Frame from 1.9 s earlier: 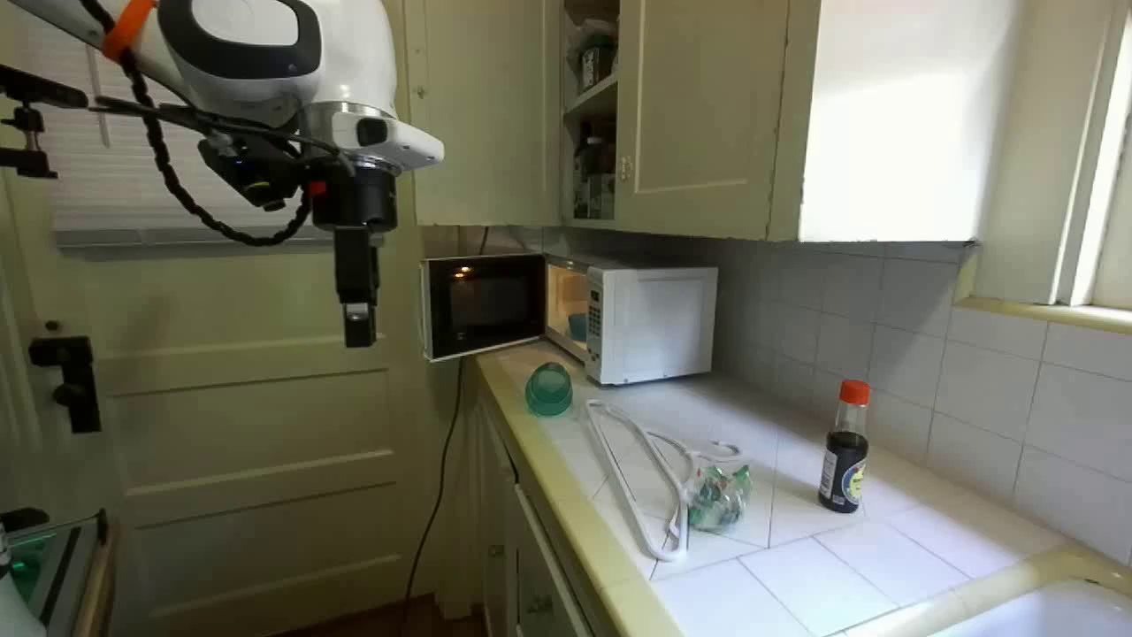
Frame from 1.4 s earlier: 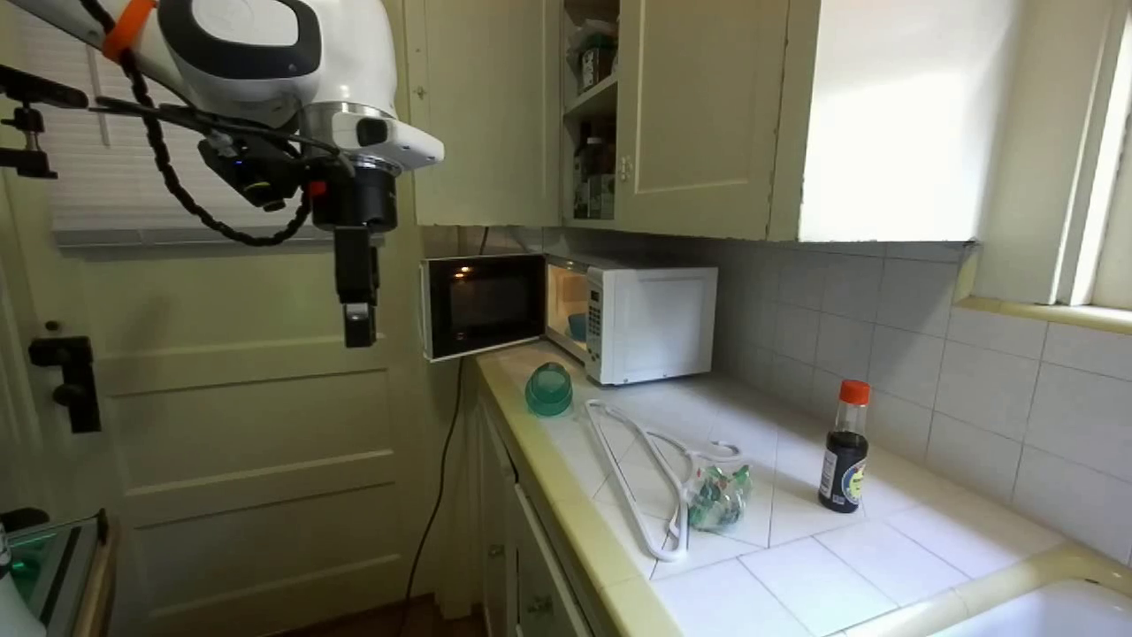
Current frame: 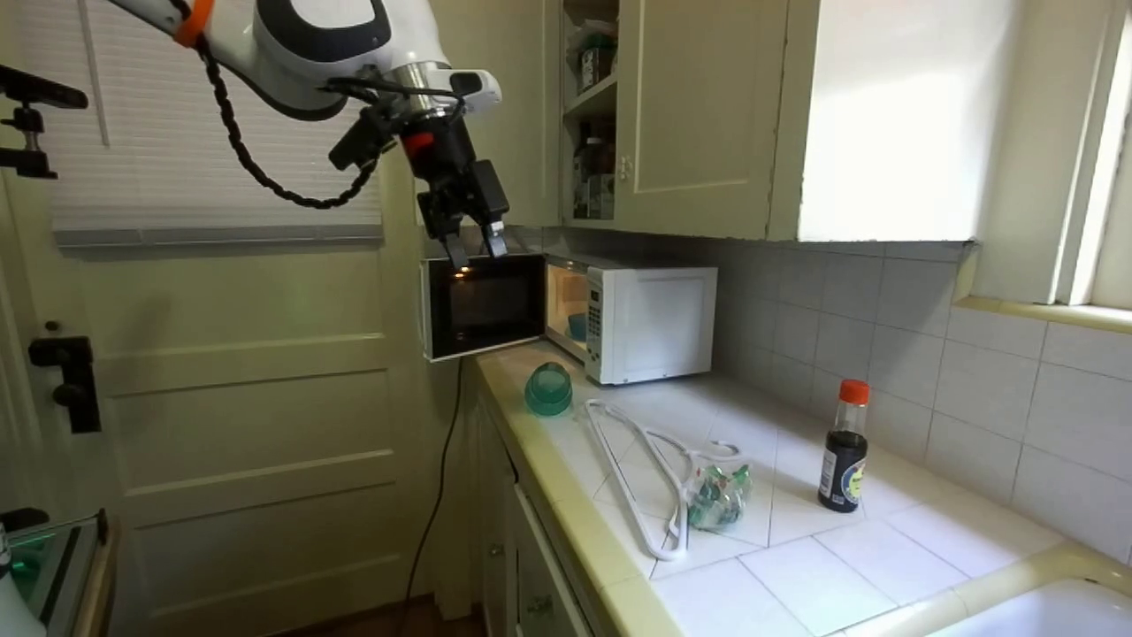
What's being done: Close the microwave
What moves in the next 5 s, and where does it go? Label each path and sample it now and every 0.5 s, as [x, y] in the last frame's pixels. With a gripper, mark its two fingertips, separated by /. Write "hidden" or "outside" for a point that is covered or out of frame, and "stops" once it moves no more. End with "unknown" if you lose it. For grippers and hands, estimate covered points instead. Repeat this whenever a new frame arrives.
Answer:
gripper: [499, 259]/[463, 270] [508, 250]/[463, 264] [511, 249]/[467, 263] [512, 256]/[472, 264] [456, 284]/[417, 290] [449, 279]/[411, 285] [454, 260]/[418, 265] [440, 267]/[404, 272] [451, 268]/[417, 275] [483, 280]/[452, 291] [492, 271]/[466, 283]

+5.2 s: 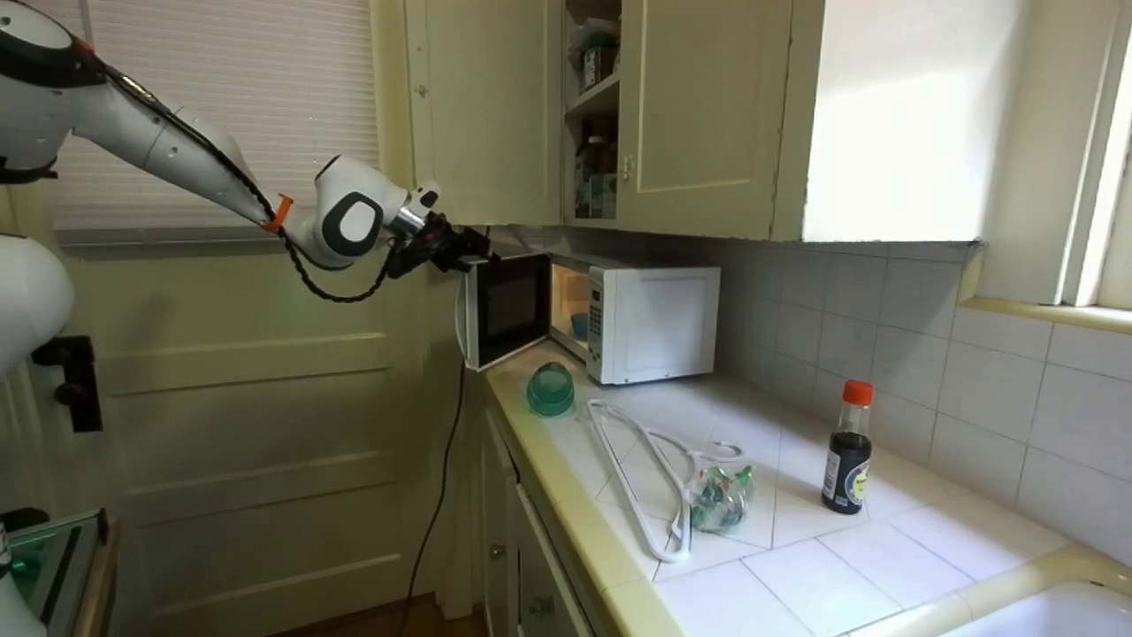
white microwave door: [508, 310] [526, 312] [522, 312] [510, 310] [516, 311] [521, 311] [522, 311] [524, 312] [528, 313] [534, 313] [551, 315]
gripper: [498, 264]/[475, 276] [539, 256]/[522, 269] [517, 260]/[500, 275] [485, 259]/[470, 273] [489, 266]/[481, 278] [462, 252]/[467, 264] [456, 242]/[451, 254] [468, 255]/[458, 267] [493, 276]/[477, 291] [520, 274]/[501, 292] [546, 274]/[524, 290]

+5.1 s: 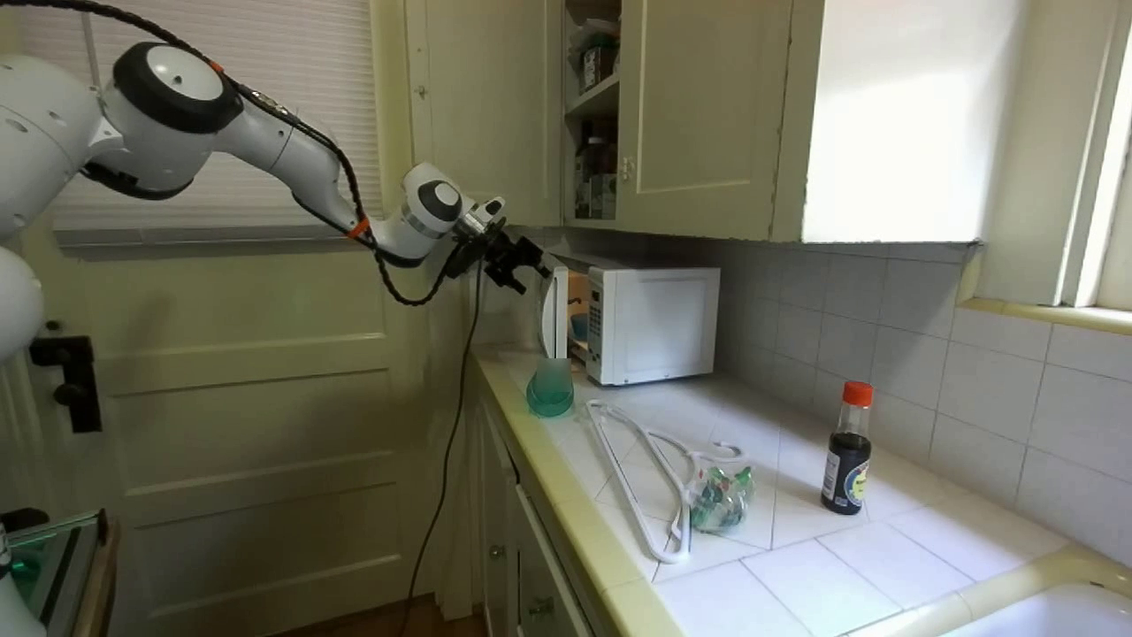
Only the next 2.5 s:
gripper: [549, 276]/[526, 291] [554, 278]/[531, 293] [585, 277]/[560, 287] [595, 280]/[569, 284] [563, 280]/[536, 287] [544, 279]/[524, 291]

